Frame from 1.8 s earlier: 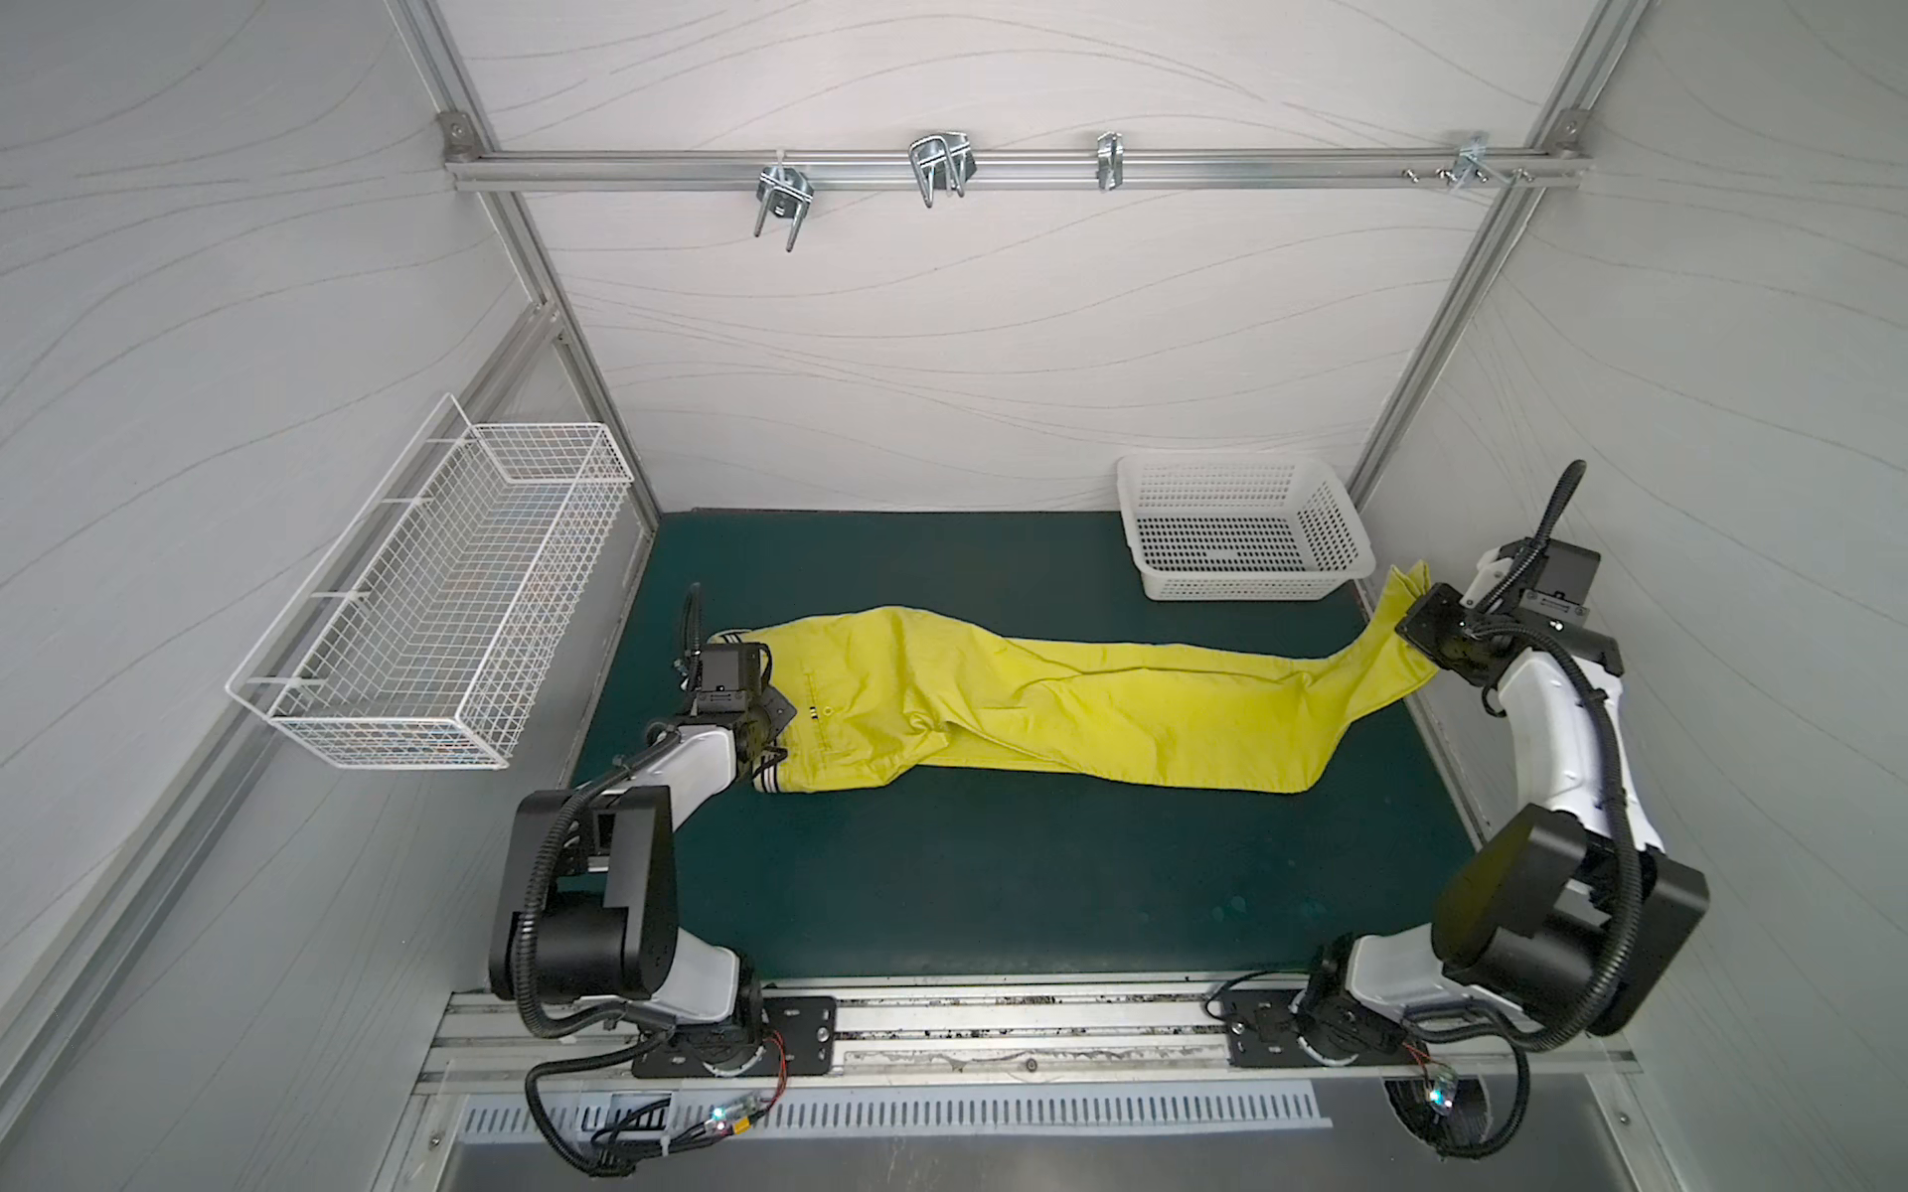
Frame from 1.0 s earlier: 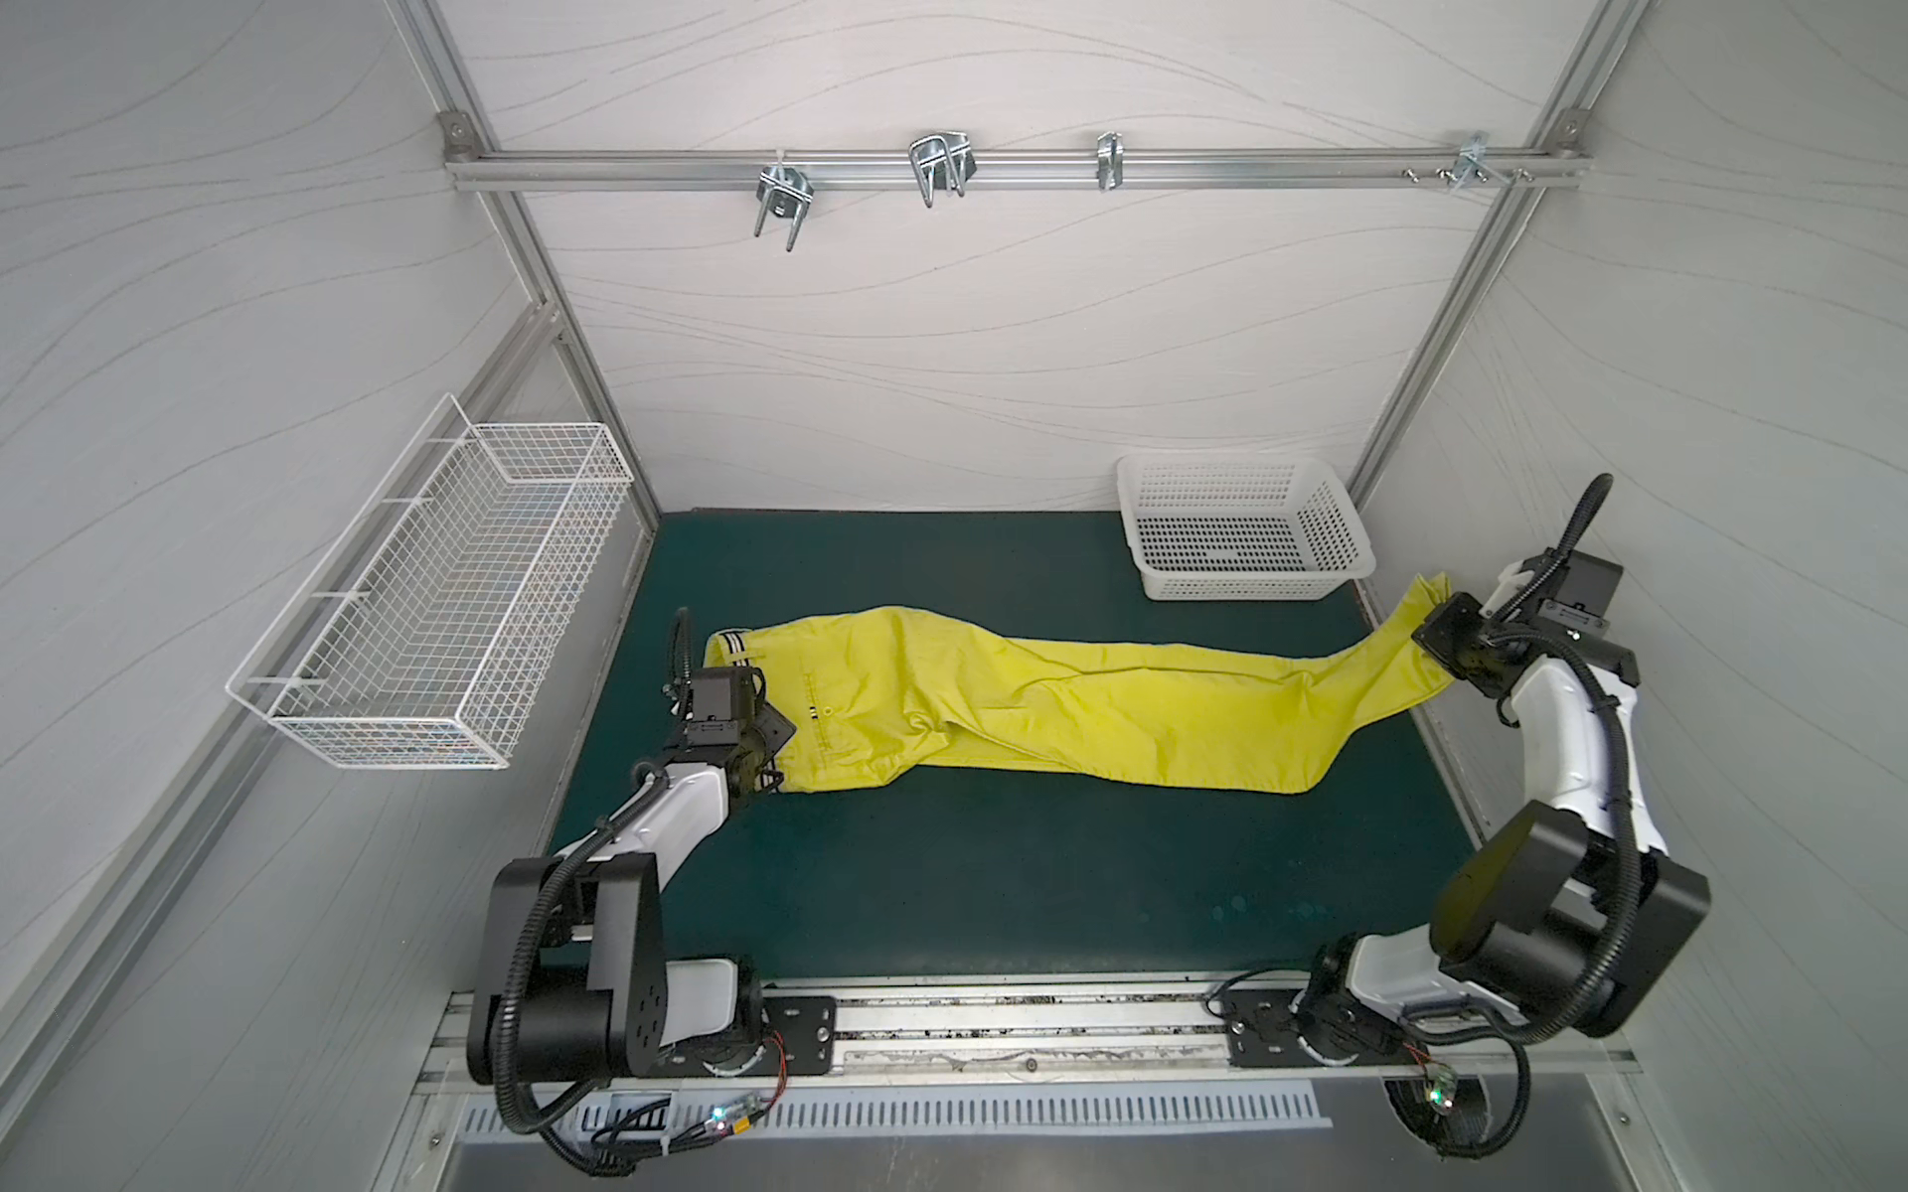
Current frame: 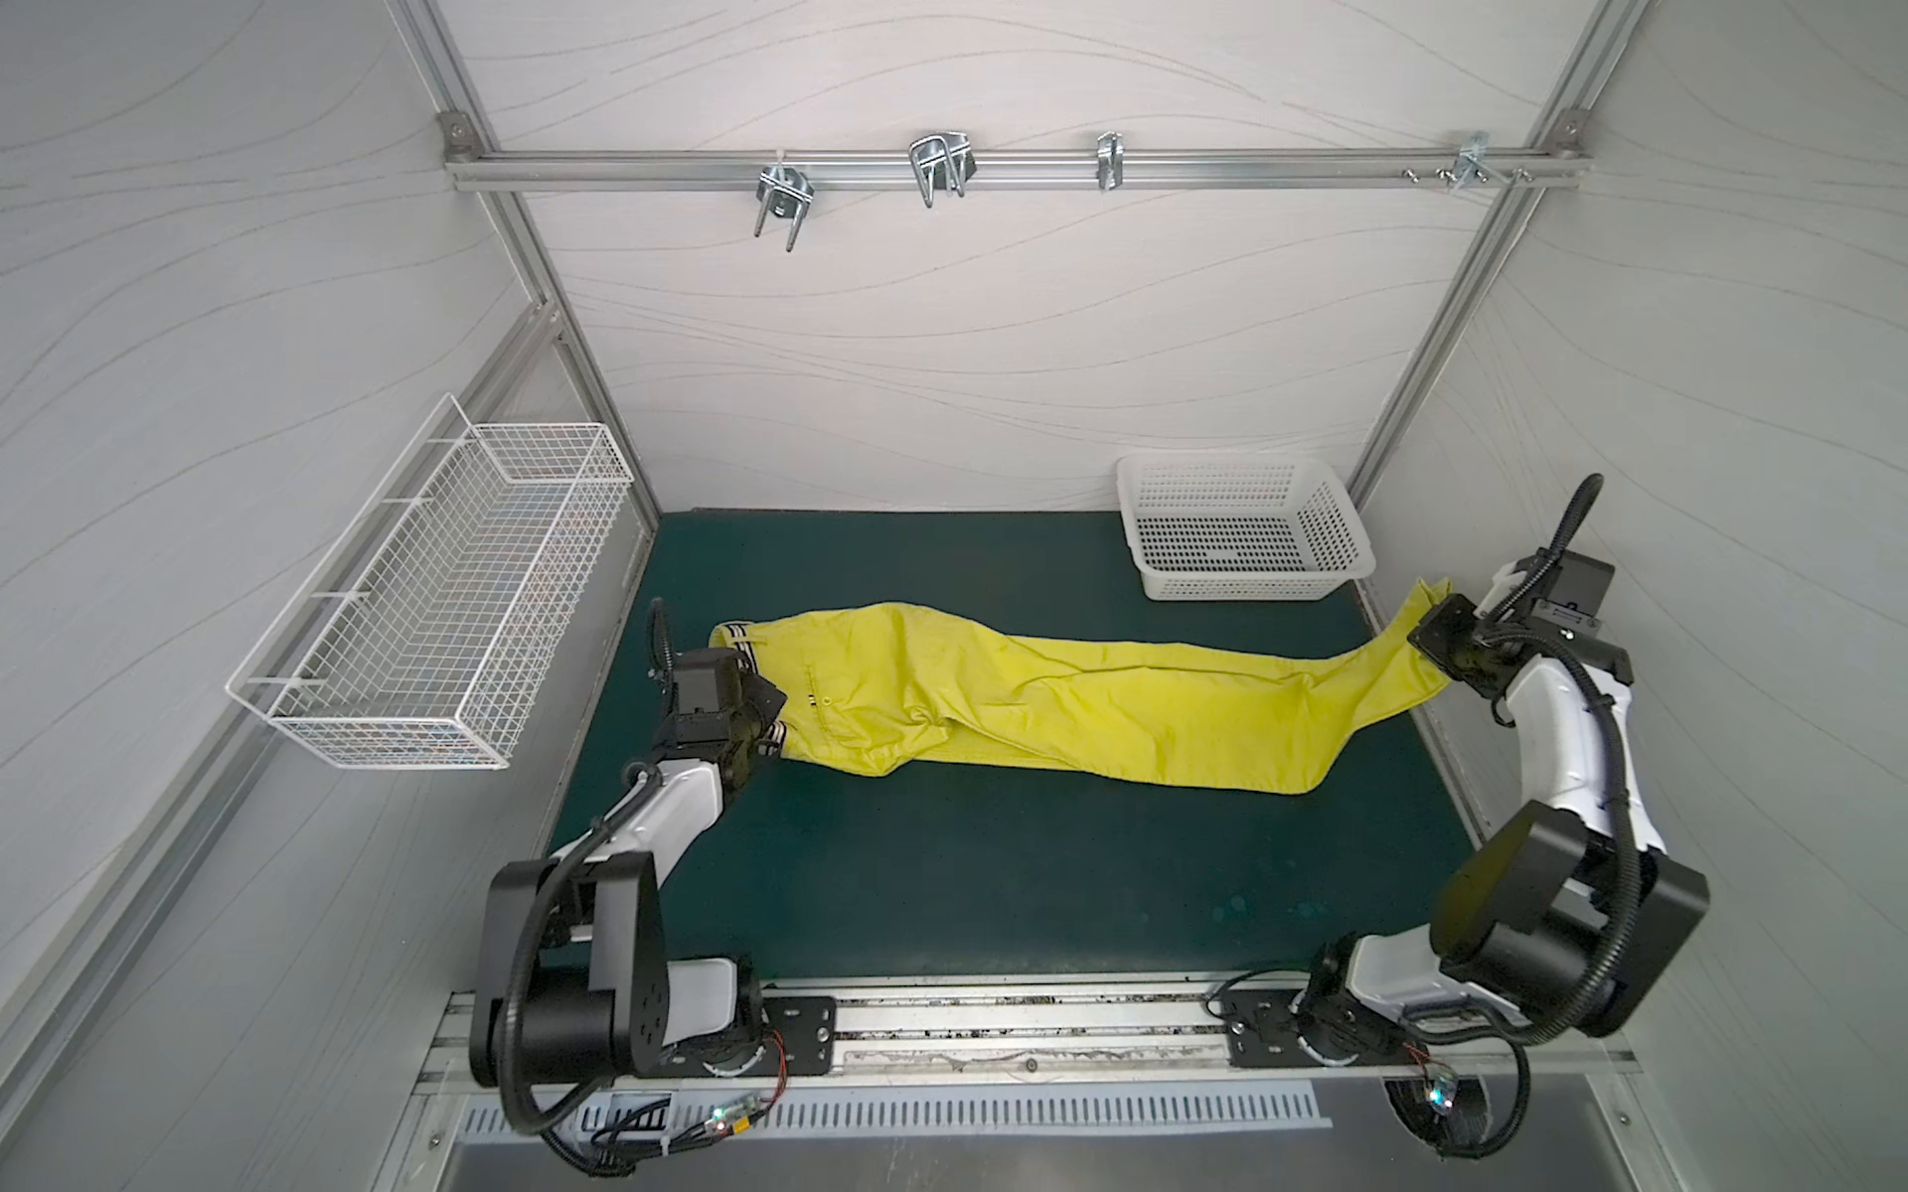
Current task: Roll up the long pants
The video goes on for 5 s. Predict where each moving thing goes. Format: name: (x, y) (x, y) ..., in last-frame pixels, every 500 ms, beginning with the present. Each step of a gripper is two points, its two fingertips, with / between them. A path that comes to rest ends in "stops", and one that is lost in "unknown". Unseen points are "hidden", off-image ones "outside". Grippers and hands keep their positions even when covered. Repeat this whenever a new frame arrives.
yellow long pants: (1070, 700) (1099, 698) (1108, 697) (1109, 697) (1074, 705) (1030, 706) (1013, 704) (1030, 705) (1049, 707) (1086, 717) (1118, 727)
robot's left gripper: (760, 695)/(760, 694) (729, 651)/(730, 650) (682, 650)/(683, 649) (662, 649)/(667, 645) (642, 630)/(660, 615) (696, 632)/(712, 618) (782, 643)/(782, 643) (911, 706)/(911, 706) (991, 715)/(991, 715) (1107, 738)/(1107, 738) (928, 657)/(928, 657)
robot's right gripper: (1425, 635)/(1428, 637) (1495, 672)/(1498, 675) (1517, 685)/(1520, 688) (1528, 692)/(1530, 695) (1520, 690)/(1522, 693) (1315, 573)/(1318, 574) (1171, 541)/(1174, 541) (1301, 556)/(1304, 557) (1391, 562)/(1394, 564) (1444, 540)/(1447, 542) (1237, 559)/(1240, 560)

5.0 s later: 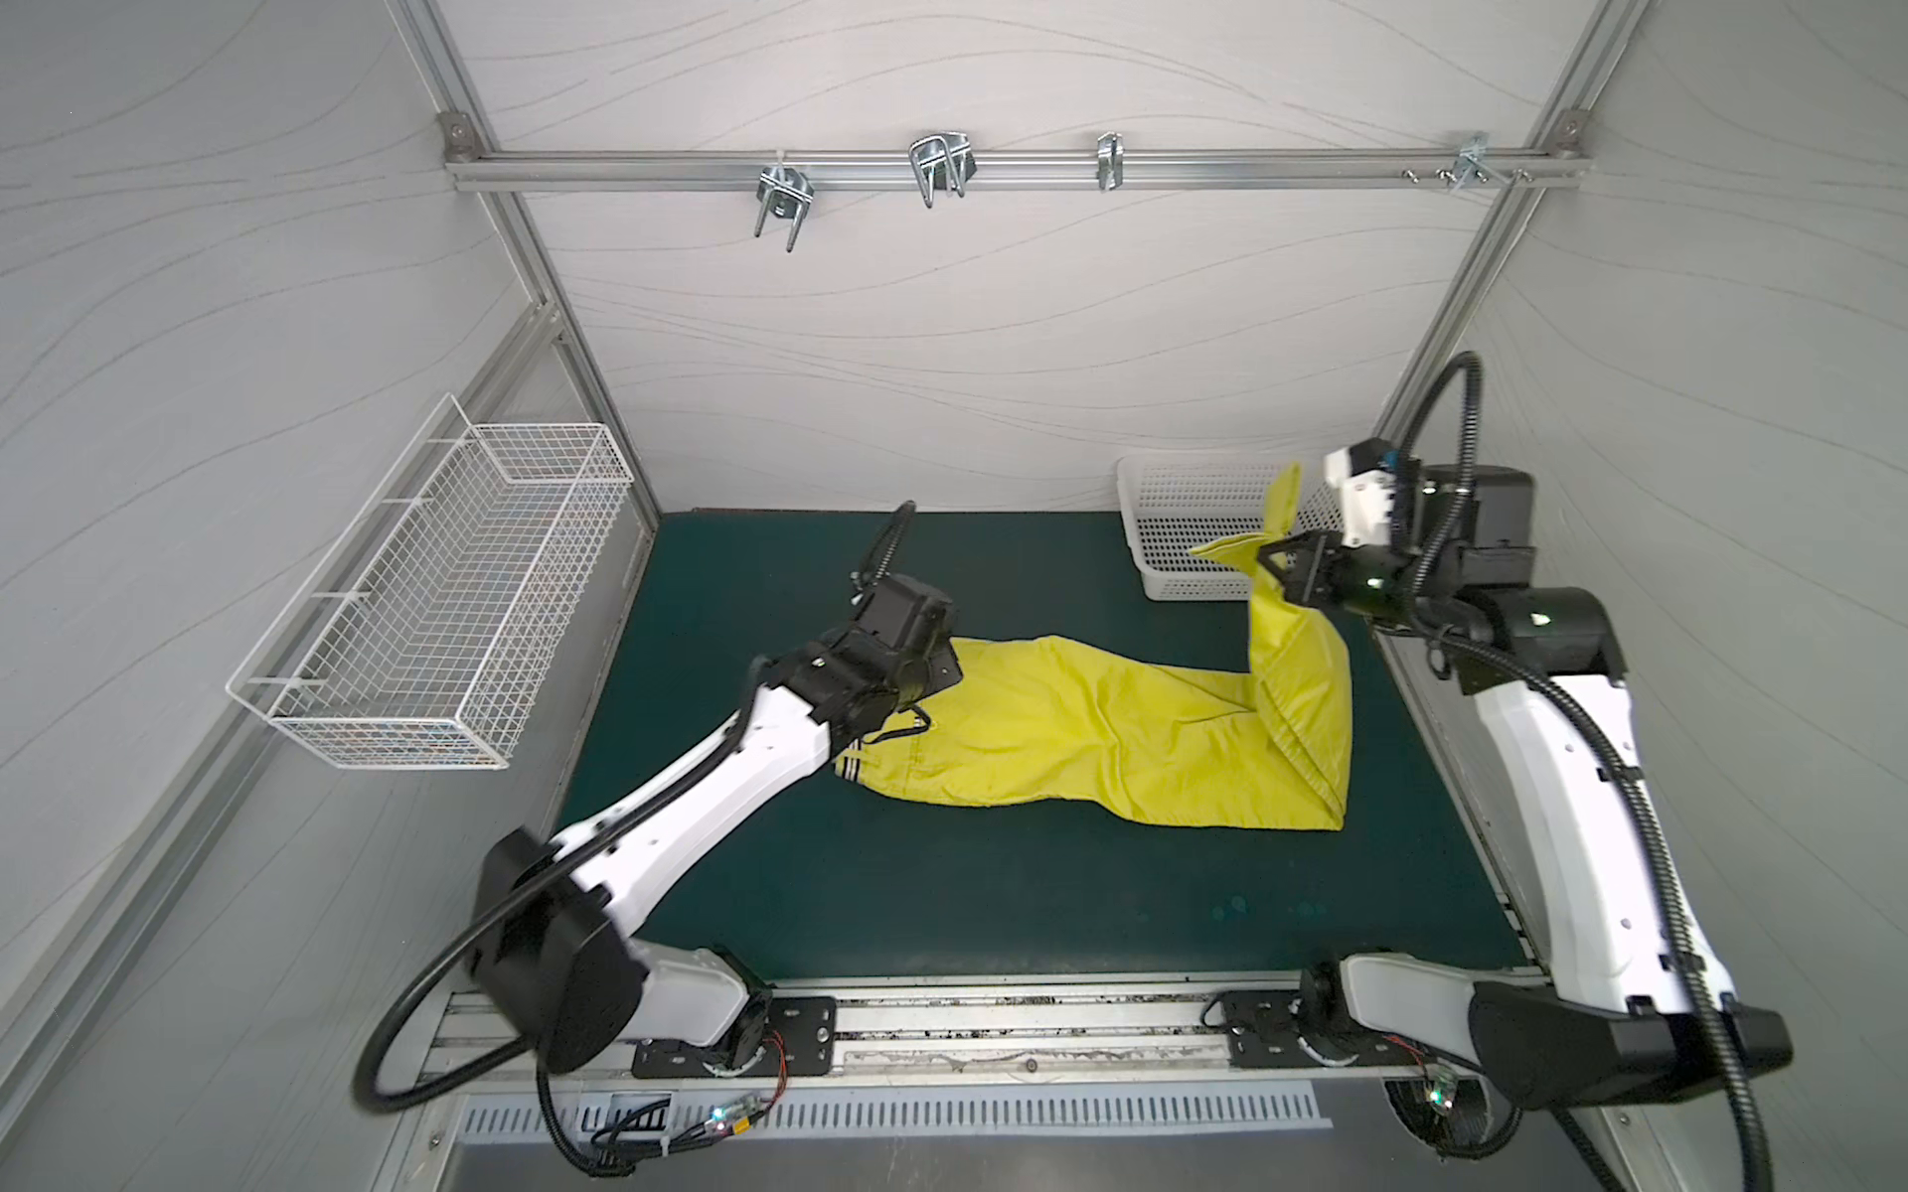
yellow long pants: (1121, 727) (1073, 730) (1053, 722) stops
robot's left gripper: (939, 661)/(939, 661) (843, 698)/(844, 697) (802, 698)/(804, 697) (787, 702)/(789, 701) (779, 710)/(781, 708) (778, 716)/(782, 713) (780, 719)/(786, 717) (820, 706)/(823, 704) (923, 682)/(923, 682) (923, 735)/(923, 735) (963, 651)/(963, 651)
robot's right gripper: (1262, 553)/(1265, 554) (1002, 612)/(1005, 611) (925, 610)/(928, 609) (897, 637)/(899, 636) (886, 634)/(888, 634) (856, 657)/(874, 651) (869, 657)/(900, 646) (942, 644)/(972, 635) (1126, 684)/(1126, 684) (1128, 754)/(1129, 754) (1125, 679)/(1126, 679)

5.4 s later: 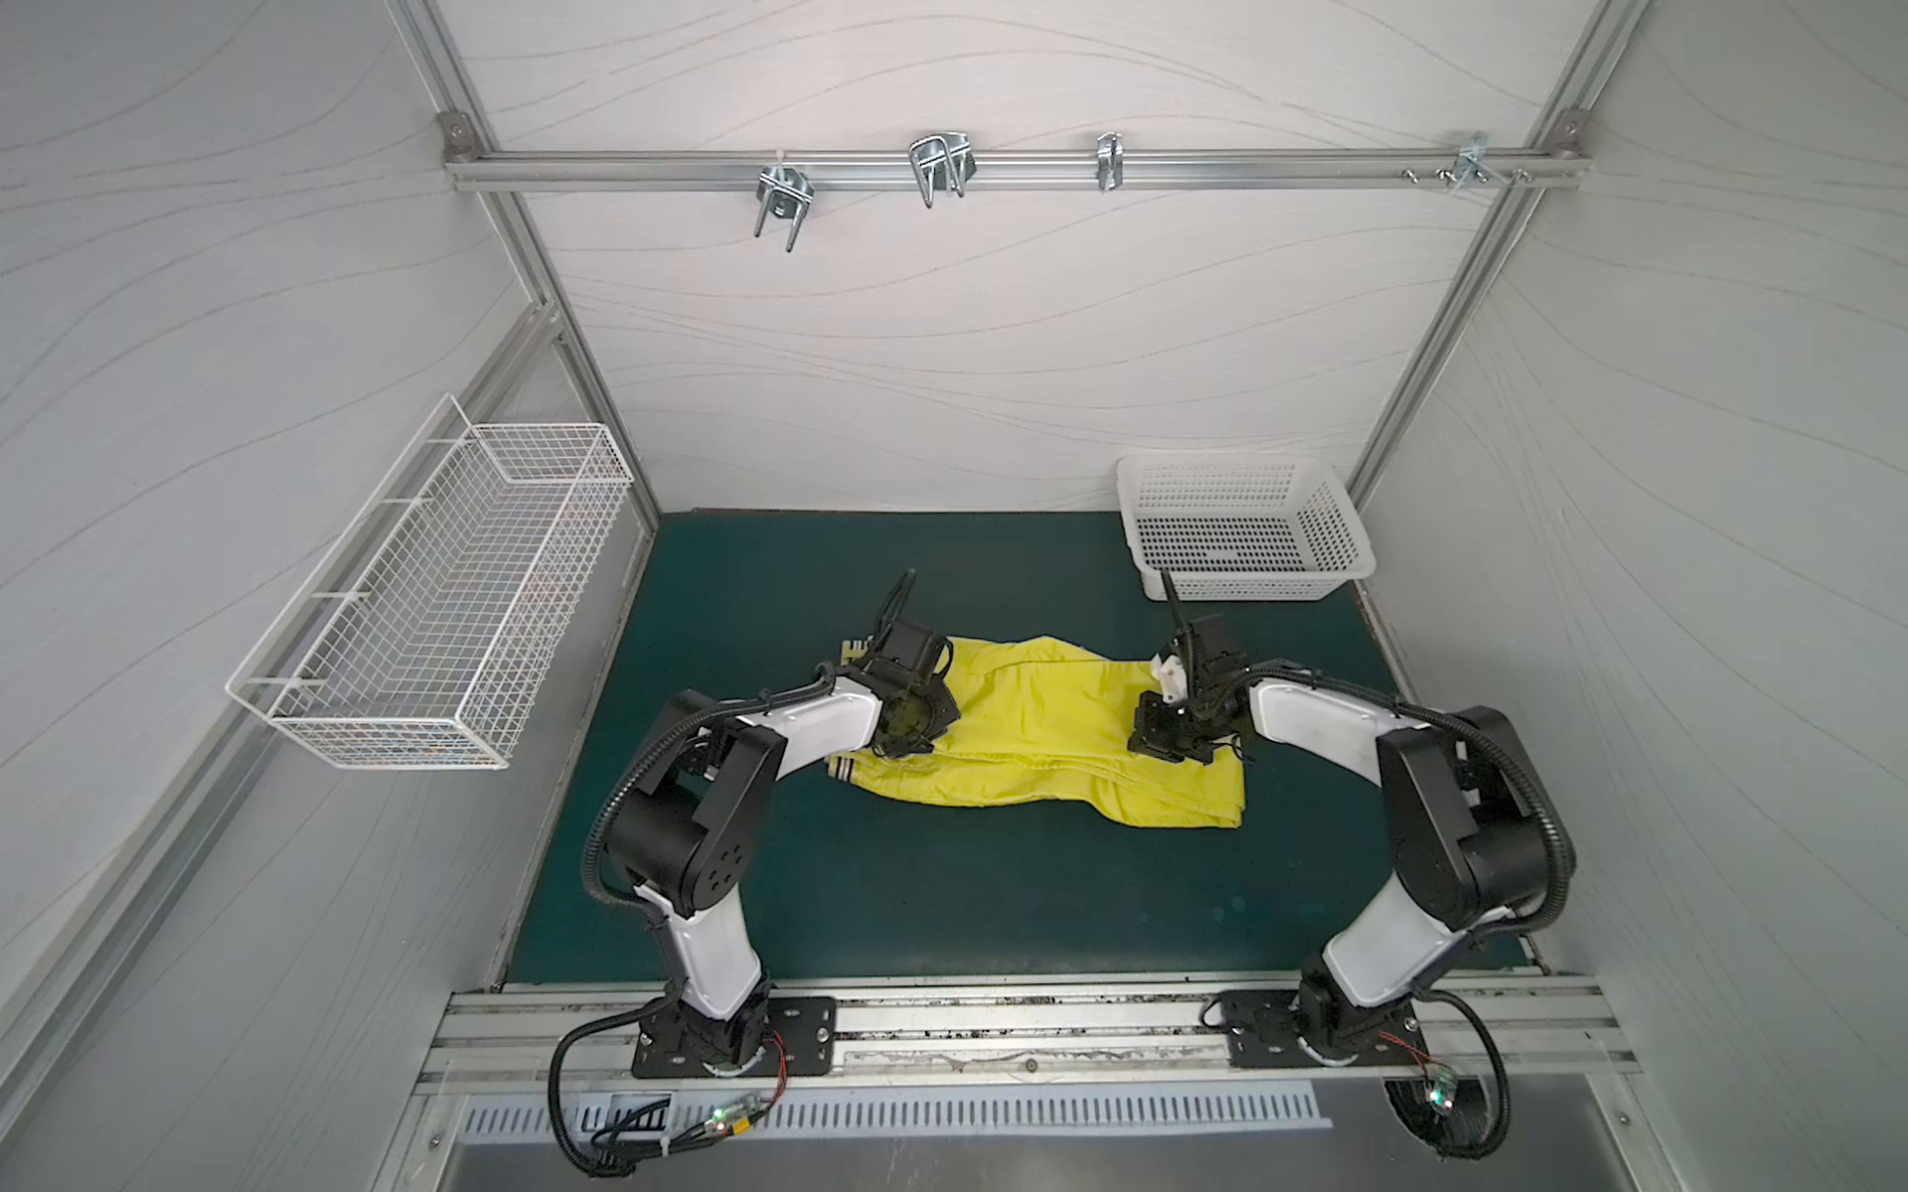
yellow long pants: (1040, 730) (1043, 732) (1043, 739) (1043, 748) (1033, 746) (1030, 735) (1019, 718) (1002, 702) stops
robot's left gripper: (937, 721)/(937, 721) (941, 710)/(941, 710) (963, 672)/(963, 672) (983, 642)/(983, 642) (961, 633)/(961, 633) (960, 640)/(960, 640) (1003, 591)/(1003, 591) (975, 599)/(980, 597) (971, 670)/(971, 670) (970, 723)/(970, 723) (1008, 709)/(1008, 709)
robot's right gripper: (1131, 746)/(1131, 746) (1168, 696)/(1169, 696) (1164, 767)/(1164, 767) (1092, 817)/(1092, 817) (1060, 745)/(1060, 745) (1115, 815)/(1115, 815) (1049, 800)/(1049, 800) (1039, 751)/(1039, 750) (1106, 803)/(1107, 802) (1083, 874)/(1110, 845) (1049, 884)/(1070, 849)

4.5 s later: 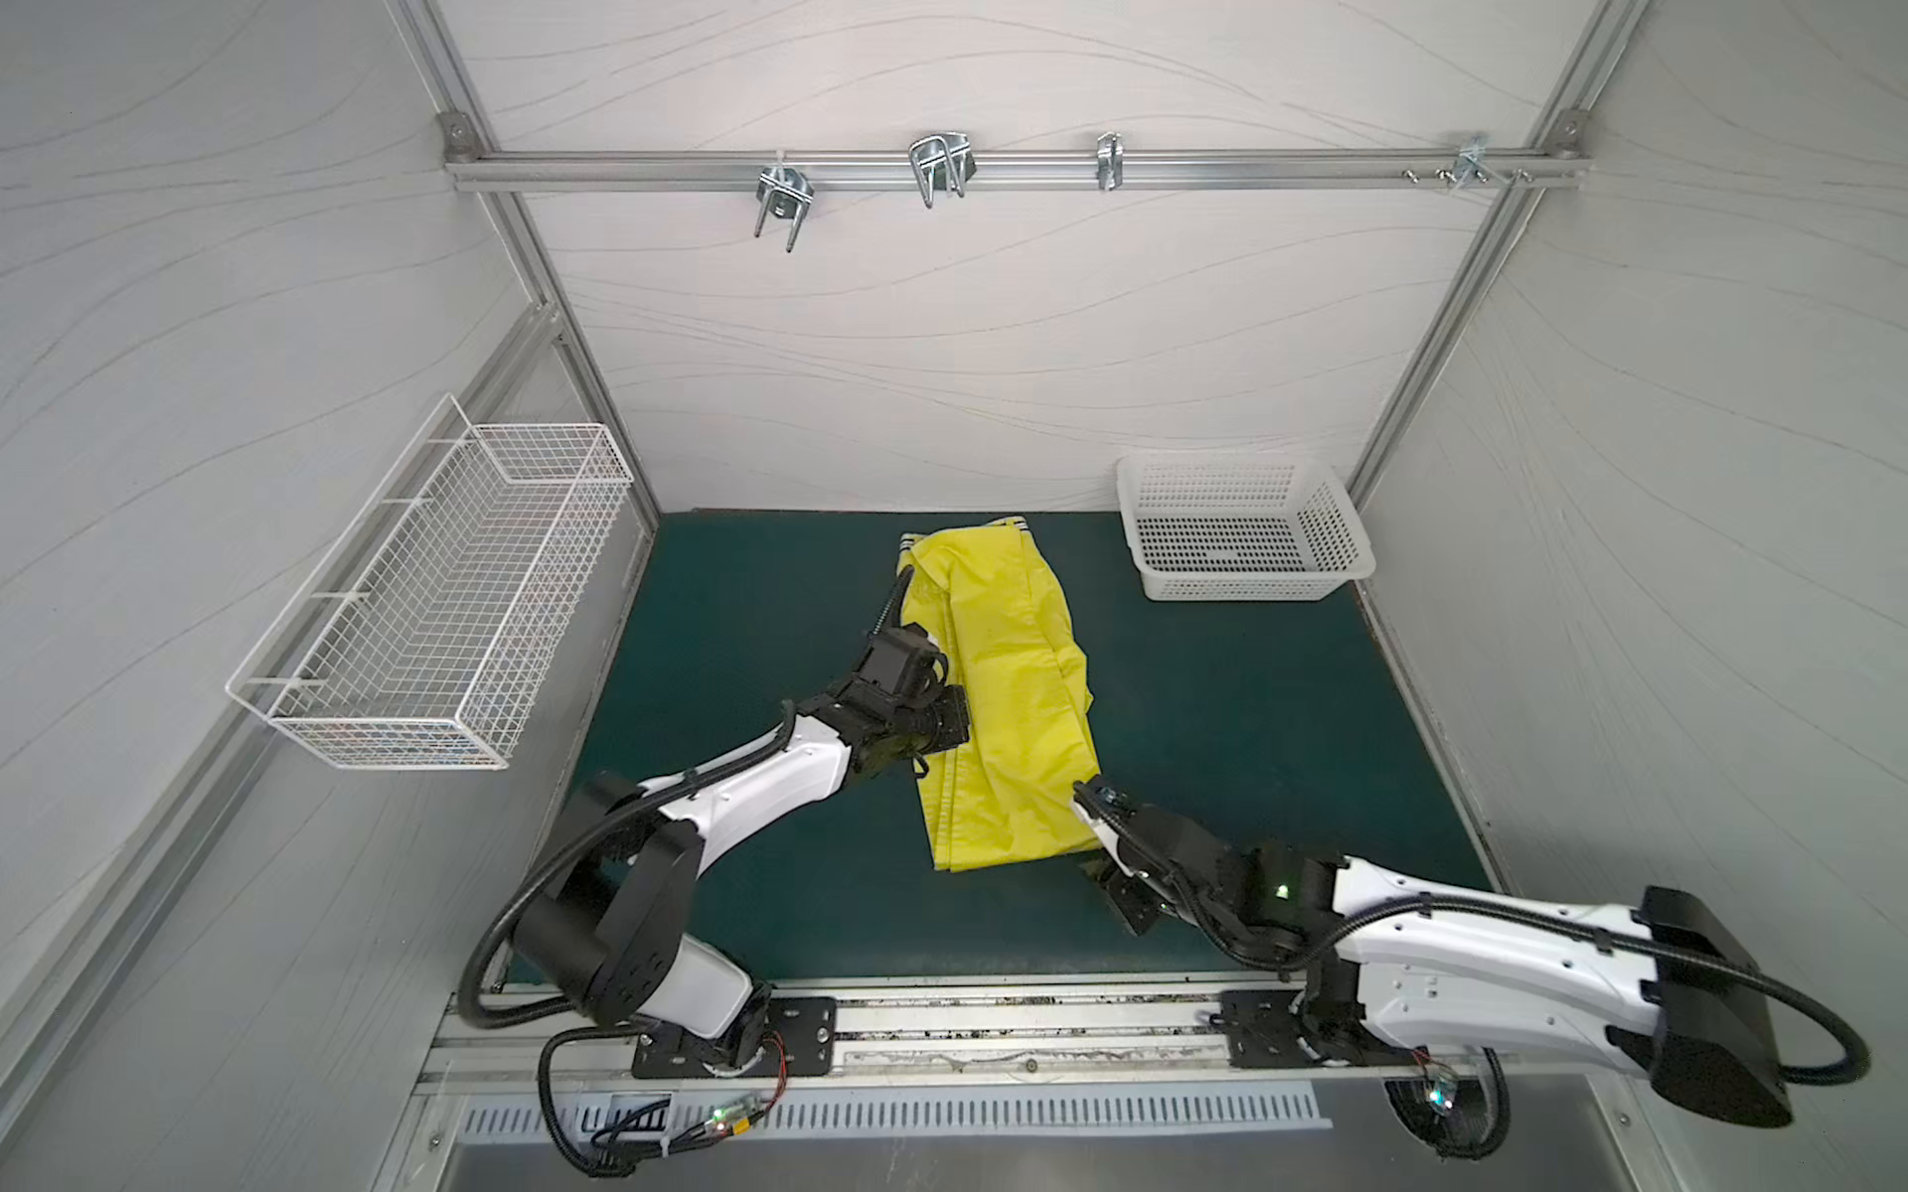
yellow long pants: (999, 700) (993, 692) (983, 680) (978, 673) (978, 673) (978, 673) (978, 673) (979, 676) (981, 702) (977, 732) (967, 736)
robot's left gripper: (969, 721)/(969, 721) (1007, 710)/(1007, 710) (998, 727)/(998, 727) (1004, 759)/(1004, 759) (983, 747)/(983, 747) (975, 734)/(975, 734) (964, 713)/(964, 713) (972, 706)/(972, 706) (988, 737)/(988, 737) (989, 816)/(989, 816) (923, 792)/(923, 792)
robot's right gripper: (1084, 869)/(1111, 840) (1050, 884)/(1072, 849) (1011, 831)/(1011, 830) (994, 857)/(997, 853) (1013, 857)/(1031, 819) (991, 849)/(1023, 776) (996, 856)/(1021, 785) (974, 807)/(980, 791) (978, 837)/(980, 833) (983, 848)/(984, 845) (965, 842)/(966, 840)

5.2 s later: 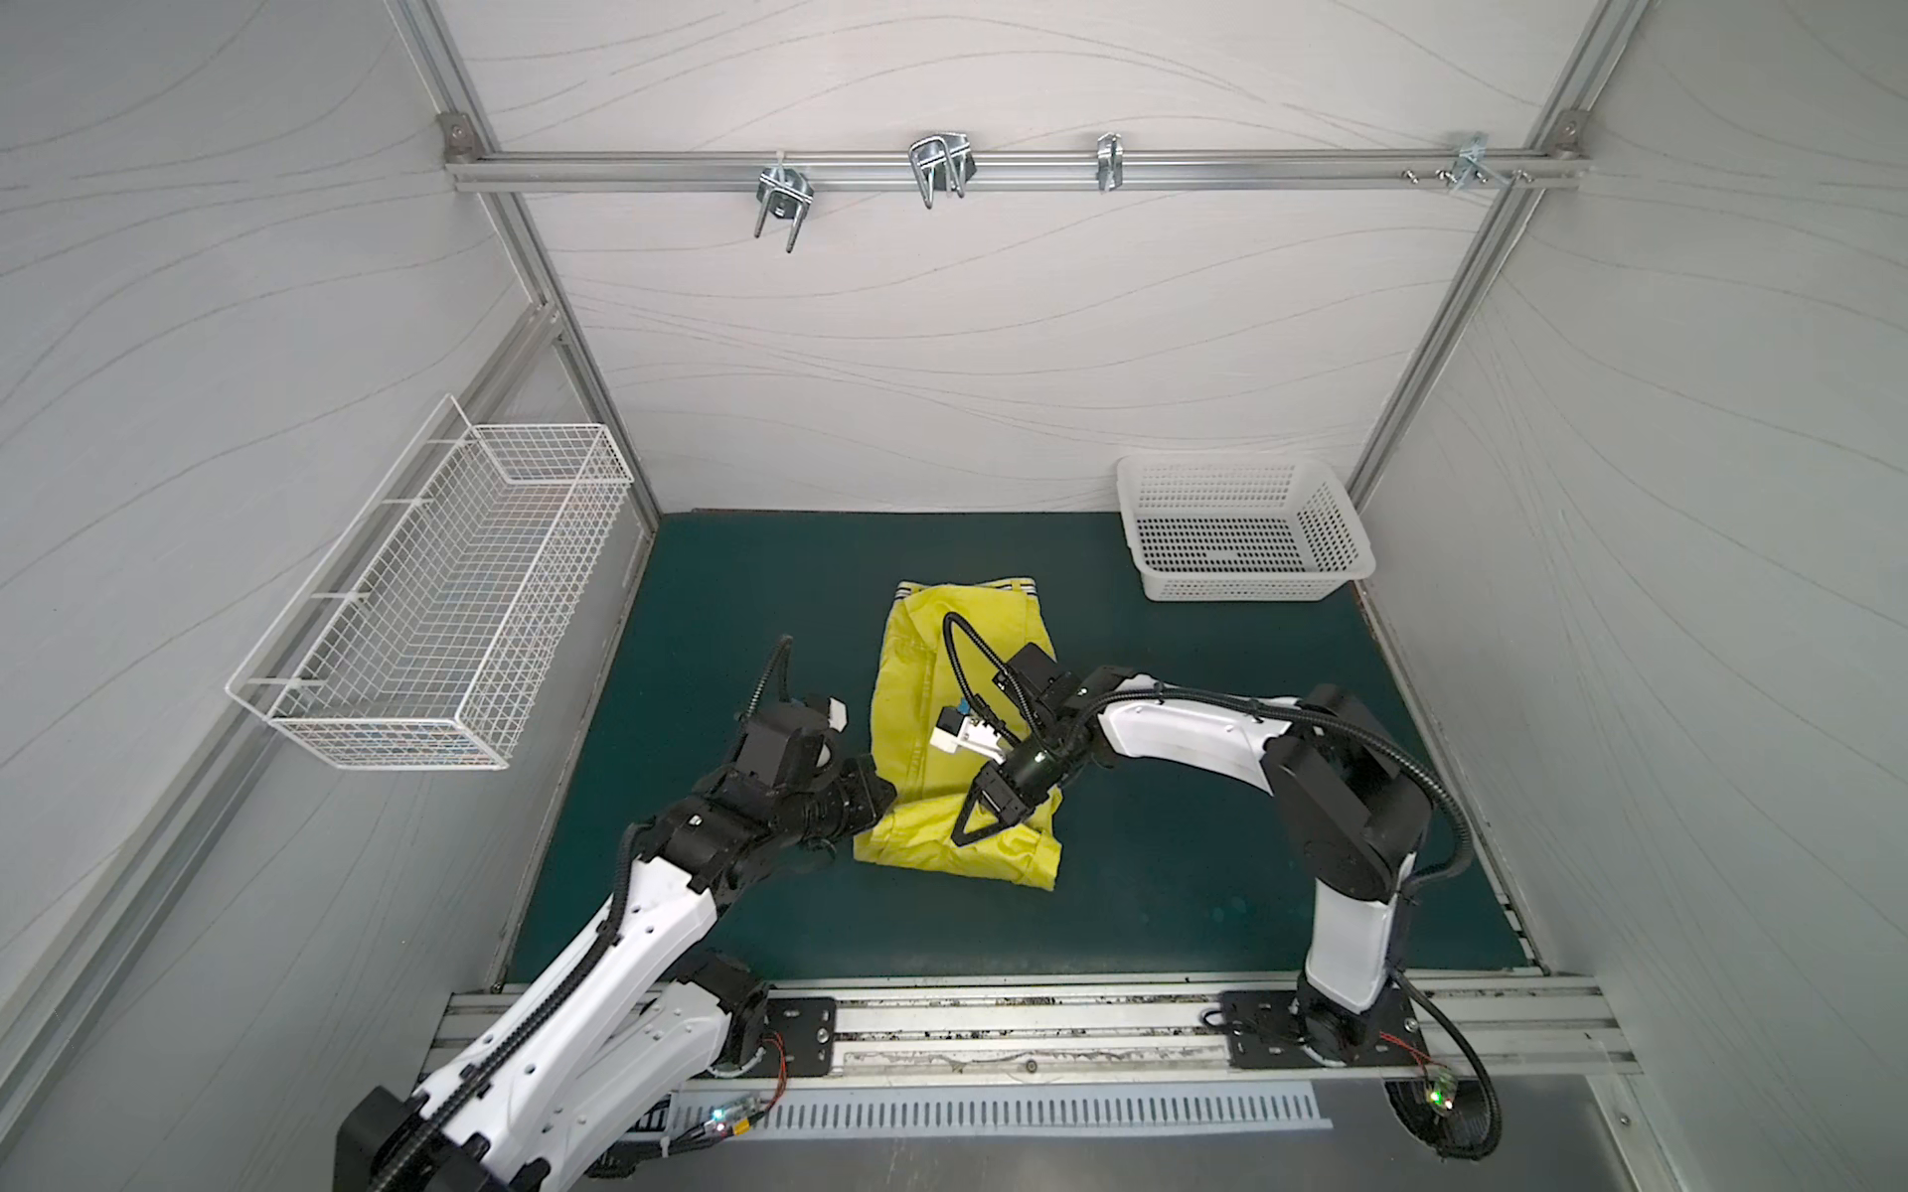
robot's left gripper: (896, 791)/(896, 791) (889, 803)/(889, 803) (893, 798)/(893, 798) (902, 784)/(902, 784) (913, 769)/(913, 769) (926, 761)/(926, 761) (927, 760)/(927, 760) (923, 759)/(923, 759) (916, 758)/(916, 758) (885, 759)/(885, 759) (882, 767)/(882, 767)
robot's right gripper: (956, 838)/(958, 838) (933, 824)/(934, 824) (934, 824)/(936, 824) (943, 816)/(957, 813) (976, 878)/(1001, 813) (963, 883)/(978, 816) (952, 866)/(965, 822) (904, 791)/(904, 791) (946, 865)/(946, 865) (939, 859)/(939, 859) (933, 846)/(933, 846)

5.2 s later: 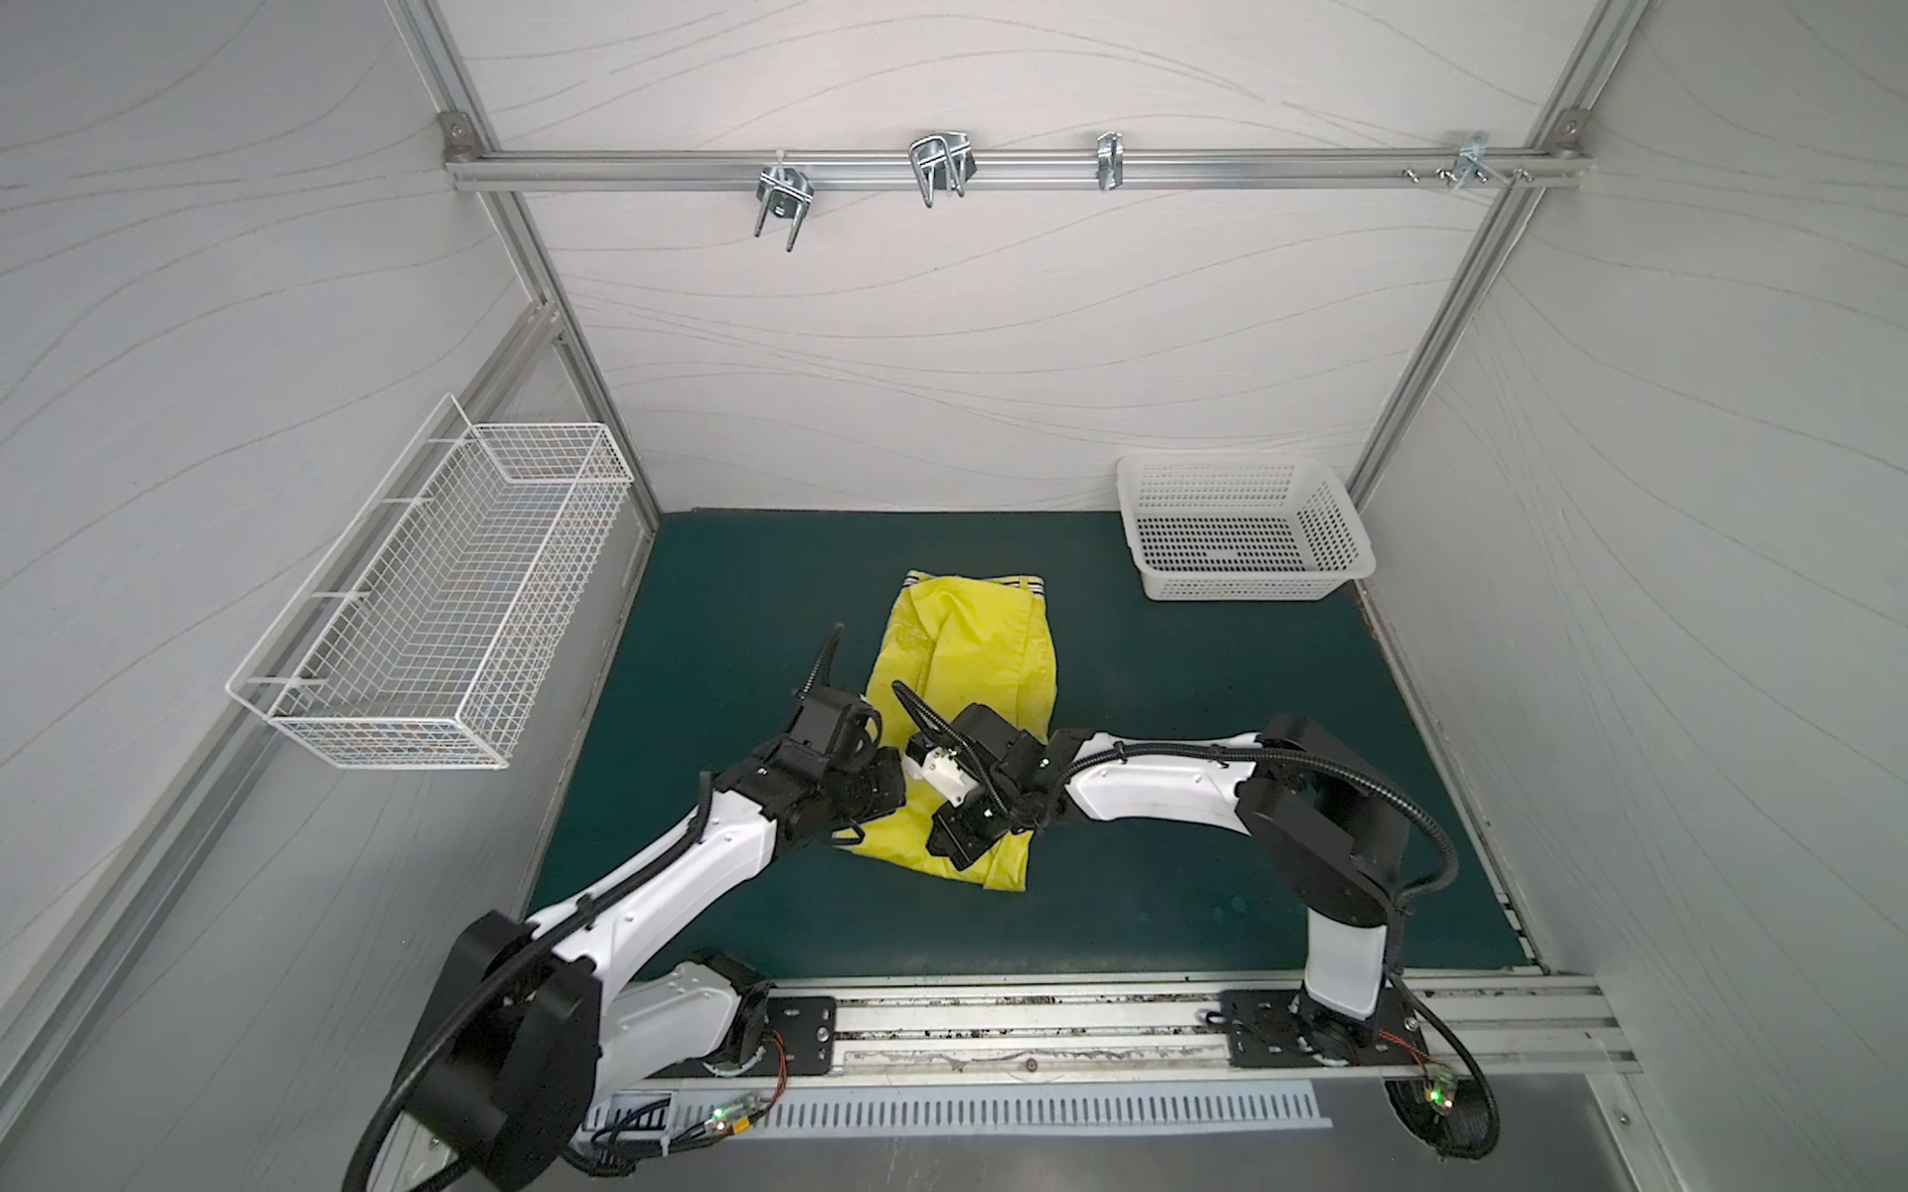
yellow long pants: (954, 733) (956, 726) (957, 718) (958, 722) (963, 742) (954, 778) stops
robot's left gripper: (903, 786)/(903, 786) (910, 779)/(910, 779) (911, 773)/(911, 773) (907, 771)/(907, 771) (878, 754)/(878, 754) (868, 769)/(868, 769) (900, 787)/(900, 787) (913, 797)/(913, 797) (895, 793)/(895, 793) (906, 813)/(906, 813) (920, 803)/(920, 803)
robot's right gripper: (933, 847)/(933, 847) (943, 901)/(971, 845) (951, 881)/(962, 818) (942, 831)/(942, 828) (948, 861)/(949, 856) (943, 835)/(944, 832) (926, 835)/(928, 834) (932, 839)/(933, 839) (933, 834)/(935, 834) (936, 829)/(942, 828) (962, 872)/(982, 816)

